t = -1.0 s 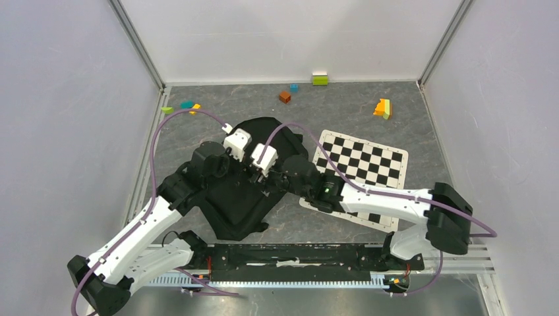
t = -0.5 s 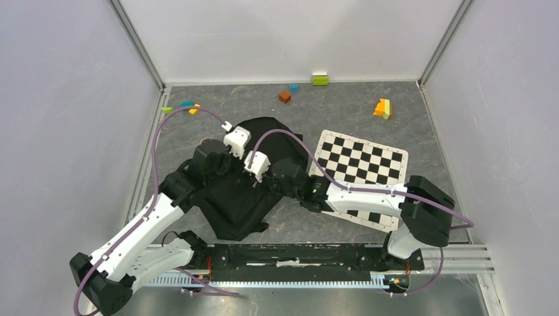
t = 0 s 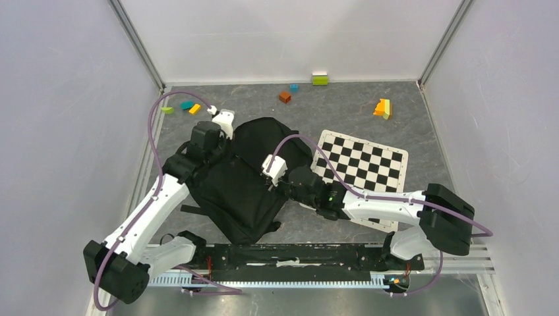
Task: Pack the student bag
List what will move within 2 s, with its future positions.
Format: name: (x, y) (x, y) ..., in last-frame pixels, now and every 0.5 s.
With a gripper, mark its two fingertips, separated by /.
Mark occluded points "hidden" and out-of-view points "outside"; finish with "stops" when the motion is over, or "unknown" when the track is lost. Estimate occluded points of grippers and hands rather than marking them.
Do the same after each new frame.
robot's left gripper: (231, 150)/(231, 150) (222, 150)/(222, 150) (206, 143)/(230, 141) (186, 141)/(212, 138) (175, 155)/(202, 150)
robot's right gripper: (267, 182)/(267, 182) (267, 181)/(267, 181) (264, 190)/(279, 168) (319, 153)/(342, 142) (351, 148)/(379, 145)

